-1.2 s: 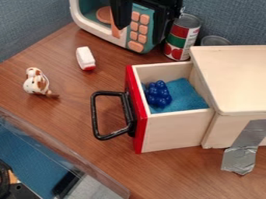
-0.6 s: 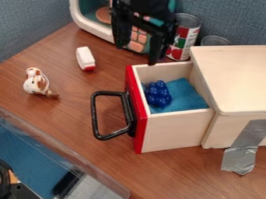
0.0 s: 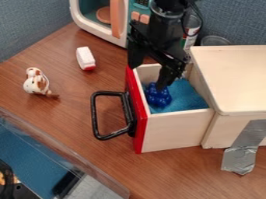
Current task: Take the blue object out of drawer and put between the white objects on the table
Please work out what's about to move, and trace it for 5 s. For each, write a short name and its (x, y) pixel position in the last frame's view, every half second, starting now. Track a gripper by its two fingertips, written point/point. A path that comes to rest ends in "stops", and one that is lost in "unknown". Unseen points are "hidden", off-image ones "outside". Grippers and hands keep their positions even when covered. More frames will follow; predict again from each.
blue toy grapes: (158, 94) (158, 94) (158, 94) (158, 95) (158, 95) (162, 79) (152, 47) (106, 23) (95, 35) (96, 54) (95, 67)
black robot gripper: (132, 68)/(159, 90) (143, 73)/(168, 94) (146, 78)/(170, 97) (147, 83)/(168, 100) (147, 89)/(165, 103) (149, 74)/(169, 87) (137, 40)/(159, 54) (89, 18)/(113, 28) (80, 32)/(104, 41) (83, 51)/(105, 60) (84, 64)/(105, 74)

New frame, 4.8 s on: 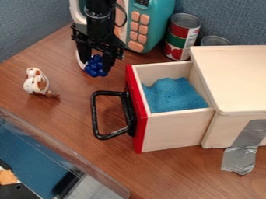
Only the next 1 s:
blue toy grapes: (96, 66) (92, 69) (82, 72)
black robot gripper: (85, 63)/(106, 72) (82, 66)/(104, 76) (80, 55)/(106, 68)

